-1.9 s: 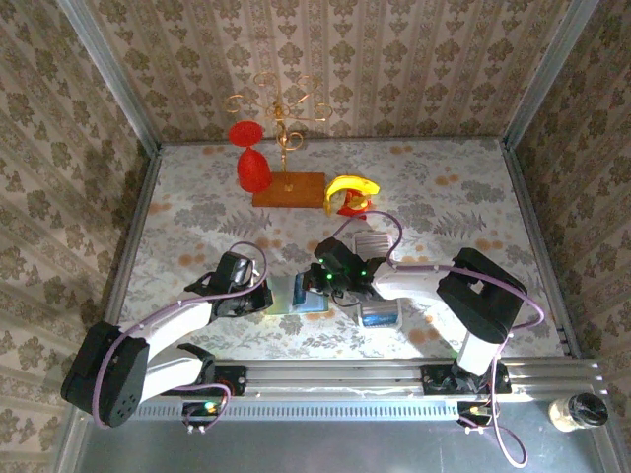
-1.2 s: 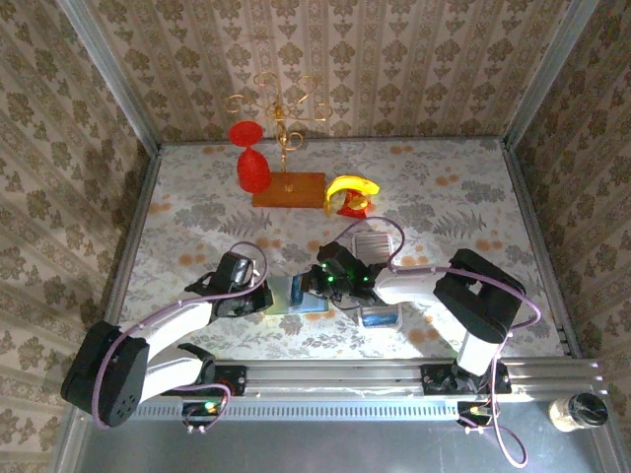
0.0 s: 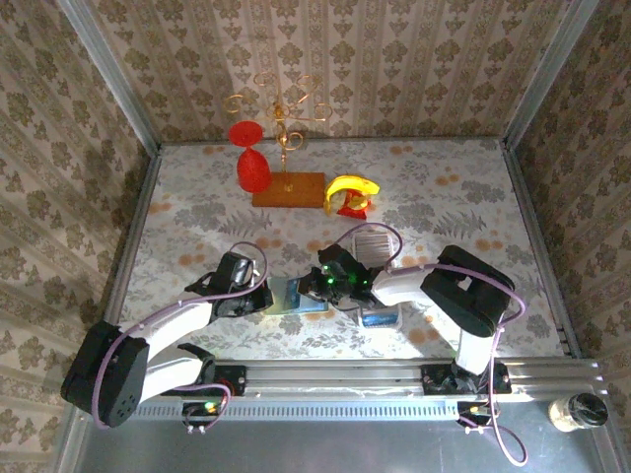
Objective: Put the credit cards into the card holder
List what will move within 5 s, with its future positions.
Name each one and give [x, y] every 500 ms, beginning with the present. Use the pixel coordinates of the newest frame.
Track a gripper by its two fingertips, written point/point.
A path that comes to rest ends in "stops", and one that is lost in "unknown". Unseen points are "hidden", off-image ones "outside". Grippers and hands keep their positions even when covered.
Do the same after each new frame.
robot's right gripper: [299, 291]/[299, 291] [297, 291]/[301, 292] [302, 294]/[306, 295] [295, 294]/[299, 295] [300, 294]/[305, 295] [295, 293]/[298, 293] [294, 294]/[297, 295] [316, 304]/[326, 305] [321, 299]/[331, 300] [316, 299]/[327, 300] [315, 305]/[326, 306]

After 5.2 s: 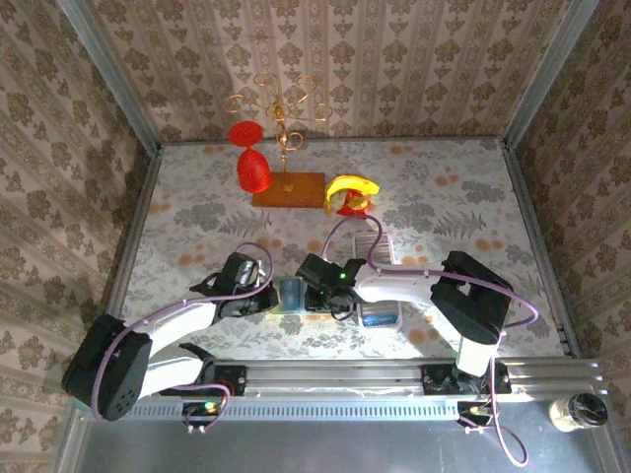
blue credit card: [290, 295] [290, 295] [284, 294] [281, 291] [279, 288] [279, 287] [286, 292] [288, 293] stops
robot's left gripper: [277, 298]/[277, 298] [277, 298]/[277, 298] [268, 298]/[273, 297] [242, 300]/[250, 296] [233, 303]/[237, 300] [247, 283]/[251, 281] [259, 285]/[265, 282] [268, 289]/[274, 287] [273, 292]/[278, 291] stops
robot's right gripper: [313, 305]/[325, 306] [300, 301]/[314, 303] [291, 298]/[305, 300] [270, 292]/[283, 294] [275, 289]/[285, 291] [313, 299]/[319, 300] [321, 284]/[329, 285] [314, 290]/[325, 291] [314, 294]/[328, 295] [309, 294]/[324, 295] [295, 295]/[310, 297]

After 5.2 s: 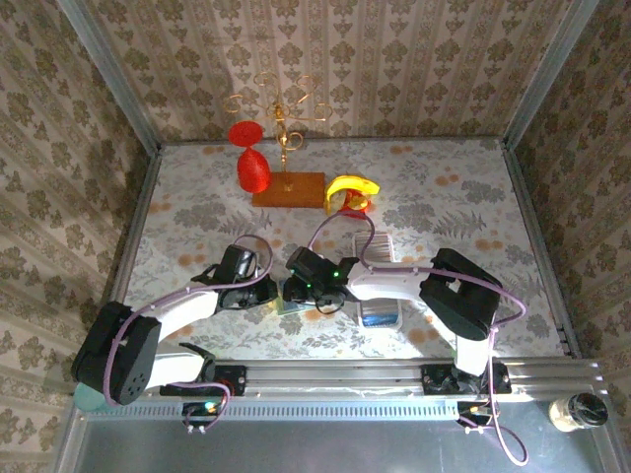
green card holder with clear sleeves: [305, 292] [301, 292] [286, 290] [287, 290] [292, 291] [301, 293] stops
blue credit card: [292, 294] [287, 294] [268, 294] [271, 294] [278, 293] [288, 293] [292, 293] [294, 293] [293, 292] [293, 292] hidden
robot's left gripper: [275, 292]/[277, 291] [271, 292]/[272, 291] [249, 291]/[251, 291] [249, 298]/[250, 298] [262, 292]/[262, 292] [272, 289]/[272, 289] [277, 290]/[277, 290] [278, 288]/[279, 288] [275, 289]/[281, 287] [260, 289]/[269, 285] [227, 292]/[234, 288]
robot's right gripper: [290, 295]/[304, 297] [282, 295]/[295, 297] [277, 294]/[290, 296] [272, 292]/[285, 294] [282, 285]/[297, 287] [310, 291]/[325, 293] [304, 290]/[322, 293] [289, 287]/[308, 291] [284, 288]/[300, 294] [282, 287]/[297, 292] [261, 276]/[276, 282]

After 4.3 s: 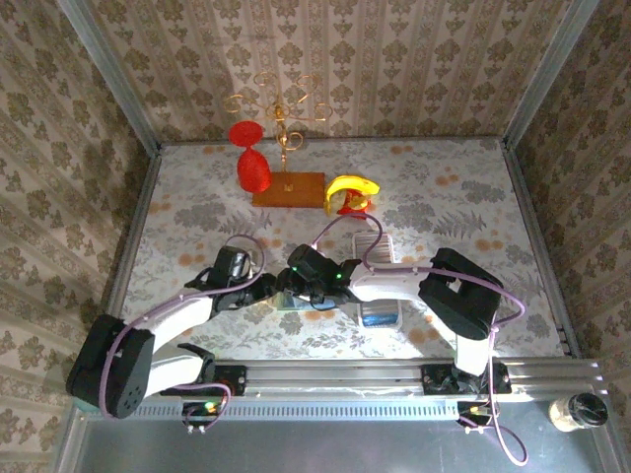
robot's left gripper: [267, 289]/[277, 285] [238, 291]/[245, 288] [222, 296]/[232, 290] [245, 283]/[261, 276] [265, 284]/[282, 281] [272, 289]/[289, 287] [273, 296]/[290, 292] [269, 296]/[283, 292] [269, 295]/[283, 291] stops
robot's right gripper: [282, 286]/[298, 291] [278, 285]/[293, 291] [245, 263]/[261, 268] [306, 253]/[326, 237] [372, 318]/[373, 279] [385, 325]/[377, 290] [385, 323]/[374, 291] [381, 317]/[371, 287] [380, 317]/[369, 287] [381, 316]/[373, 296] [382, 315]/[378, 305]

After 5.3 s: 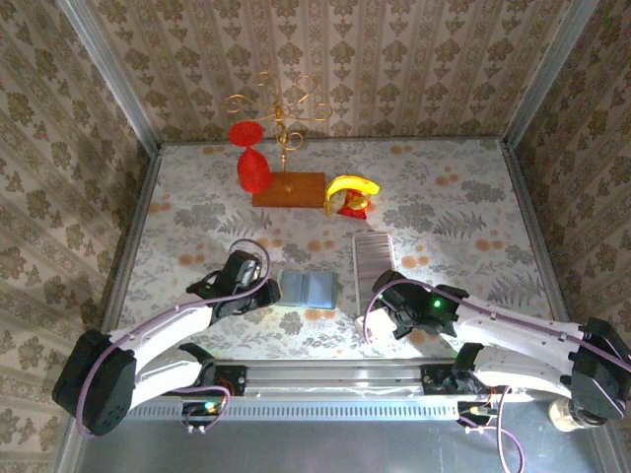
blue credit card: hidden hidden [381, 315] [342, 297] [314, 287] [306, 287] stops
robot's right gripper: [382, 314]/[380, 310] [383, 313]/[382, 311] [388, 317]/[388, 317] [341, 285]/[341, 285] [315, 285]/[315, 285] [313, 283]/[313, 283] [313, 280]/[313, 280] [311, 280]/[311, 280] [310, 282]/[310, 282] [308, 284]/[308, 284] [305, 284]/[305, 284]

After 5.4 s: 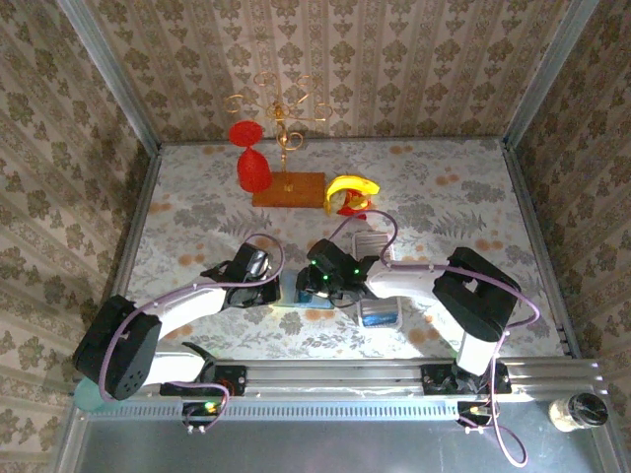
blue credit card: [305, 288] [302, 288] [299, 288] [297, 288] [294, 289] [293, 289] [293, 289] [292, 290] [288, 293] [284, 294] [282, 294]
robot's left gripper: [278, 293]/[278, 293] [278, 293]/[278, 293] [280, 293]/[281, 293] [280, 294]/[280, 294] [279, 296]/[279, 296] [278, 296]/[279, 296] [279, 296]/[279, 296] [279, 297]/[279, 297] [274, 301]/[275, 301] [258, 303]/[259, 303] [239, 309]/[245, 307]
robot's right gripper: [302, 285]/[313, 288] [305, 288]/[315, 290] [296, 286]/[304, 287] [300, 289]/[313, 291] [313, 300]/[329, 301] [313, 300]/[328, 302] [306, 297]/[322, 299] [293, 289]/[308, 292] [287, 287]/[301, 291] [285, 291]/[299, 296] [267, 290]/[280, 294]

